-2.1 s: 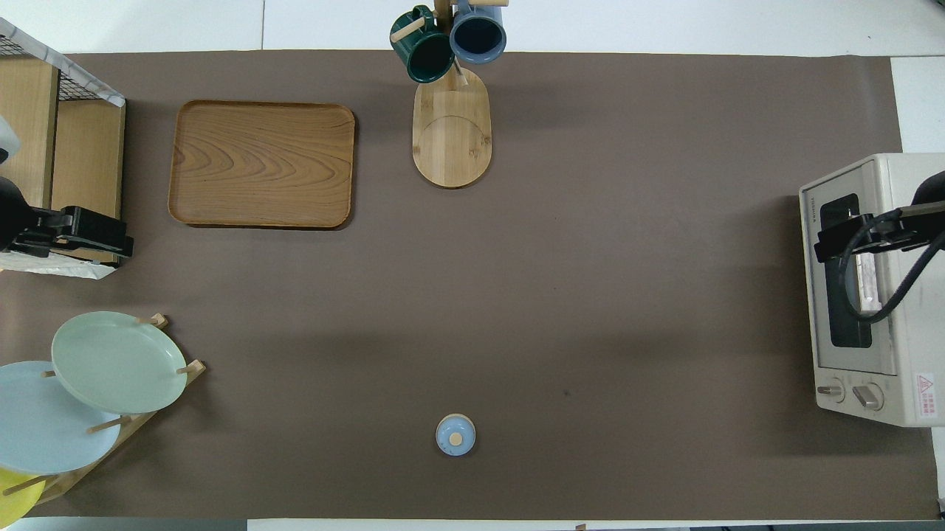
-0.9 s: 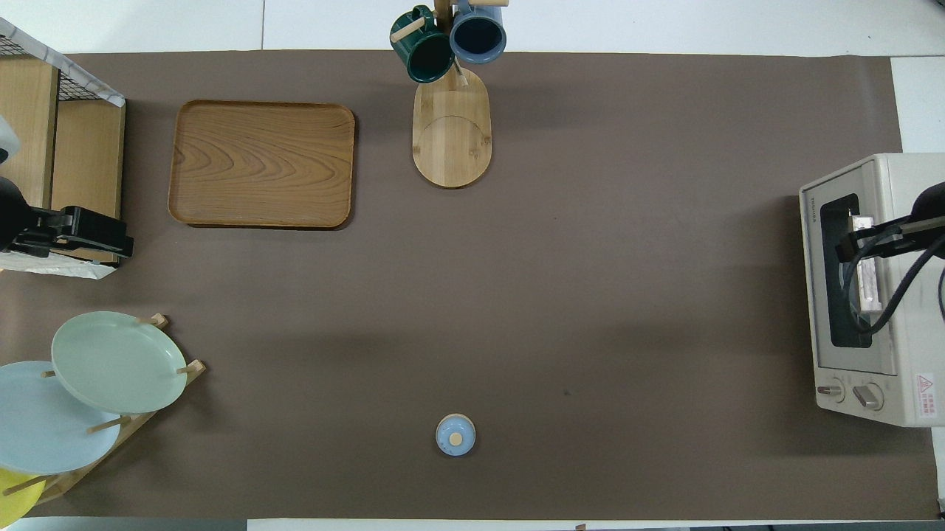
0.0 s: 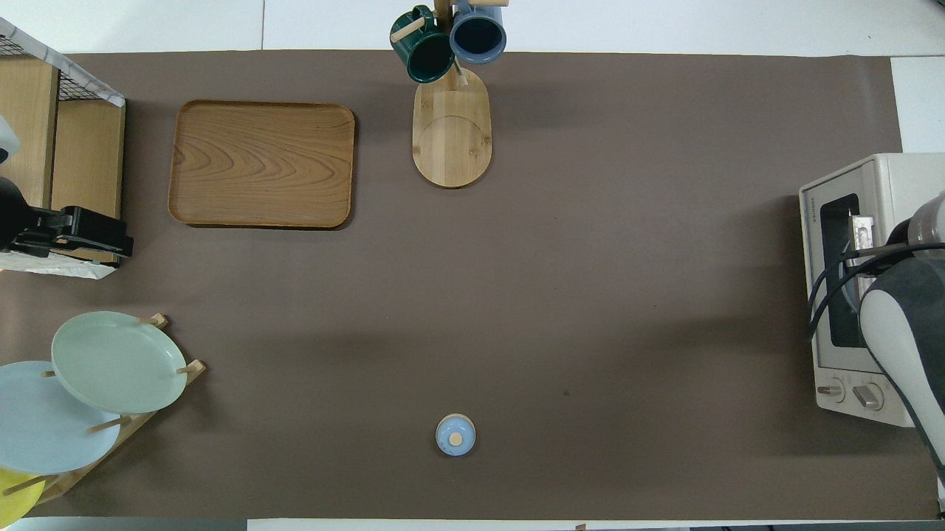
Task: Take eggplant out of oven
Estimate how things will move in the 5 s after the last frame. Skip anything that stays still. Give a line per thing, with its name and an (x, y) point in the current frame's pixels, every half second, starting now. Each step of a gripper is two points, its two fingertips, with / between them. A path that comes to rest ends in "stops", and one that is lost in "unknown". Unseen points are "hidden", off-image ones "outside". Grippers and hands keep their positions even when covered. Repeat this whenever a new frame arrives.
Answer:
toaster oven door: (850, 270) (849, 270) (827, 270) (783, 273) (769, 277) stops
light blue plate: hidden hidden (871, 271) hidden (871, 271) (871, 271) hidden hidden hidden (836, 271) (833, 271)
robot's right gripper: (870, 270)/(870, 270) (866, 274)/(865, 274) (830, 274)/(829, 274) (735, 274)/(735, 274) (710, 274)/(709, 274) (693, 273)/(693, 273) (767, 262)/(751, 264) (776, 265)/(750, 270) (777, 268)/(752, 273) (784, 274)/(757, 279) (790, 275)/(765, 280)

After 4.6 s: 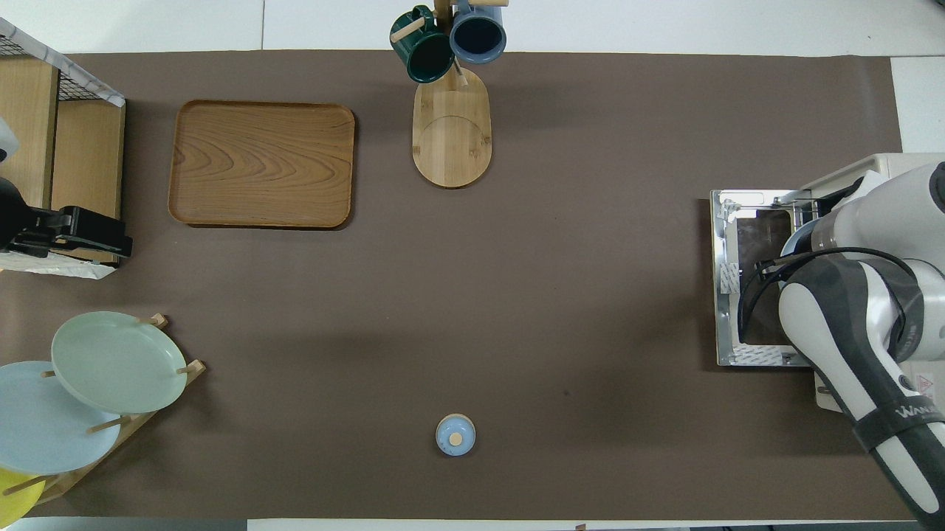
light blue plate: (836, 271) (832, 271) (825, 271) (782, 261) (597, 280) (475, 295) (450, 294) stops
dark purple eggplant: hidden hidden hidden (777, 257) (607, 278) (485, 288) (454, 289) stops
robot's left gripper: (122, 245)/(42, 247) (122, 245)/(42, 247) (122, 245)/(42, 247) (124, 246)/(44, 247) (123, 245)/(43, 247) (109, 245)/(29, 249) (106, 246)/(26, 250) (106, 243)/(26, 251) (263, 235)/(195, 263) (422, 245)/(375, 280) (460, 249)/(421, 283)
robot's right gripper: (790, 274)/(763, 279) (784, 276)/(761, 281) (777, 281)/(760, 285) (744, 279)/(741, 280) (540, 296)/(538, 296) (411, 301)/(409, 301) (398, 297)/(391, 297) (477, 248)/(467, 248) (659, 268)/(659, 268) (698, 284)/(697, 284) (703, 286)/(702, 286)

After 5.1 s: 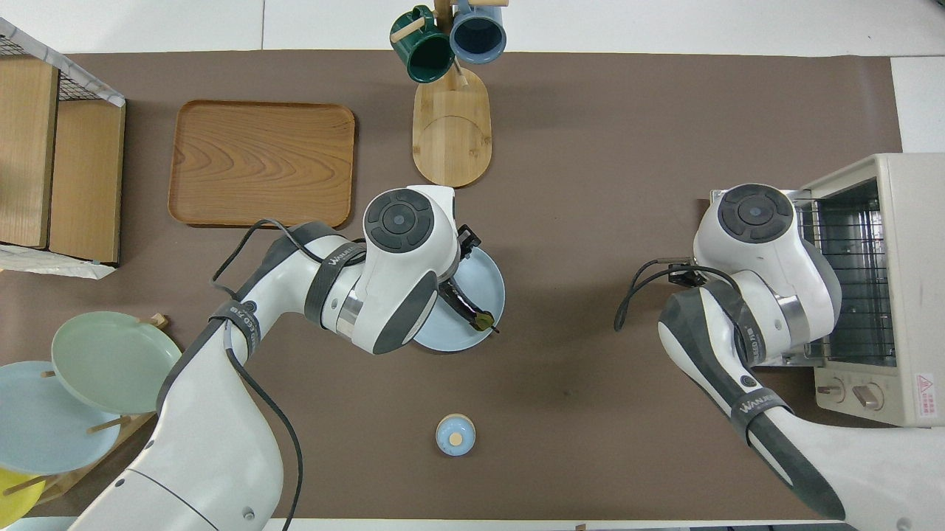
toaster oven door: (763, 277) (766, 277) (798, 271) (820, 271) (841, 270) (850, 270) stops
dark purple eggplant: (453, 289) (457, 289) (436, 275) (364, 229) (290, 182) (257, 162) stops
robot's left gripper: (463, 252)/(424, 287) (459, 270)/(438, 288) (432, 253)/(414, 266) (292, 186)/(269, 193) (274, 156)/(253, 159) (262, 146)/(242, 147) (270, 154)/(250, 155) (272, 144)/(232, 144) (204, 136)/(142, 140) (112, 188)/(33, 196) (103, 253)/(23, 263)
robot's right gripper: (705, 286)/(704, 286) (712, 284)/(711, 284) (776, 269)/(775, 269) (858, 267)/(857, 267) (893, 281)/(892, 281) (841, 273)/(832, 274) (861, 257)/(795, 263) (869, 250)/(795, 258) (887, 246)/(811, 253) (904, 244)/(824, 252) (906, 245)/(826, 253)

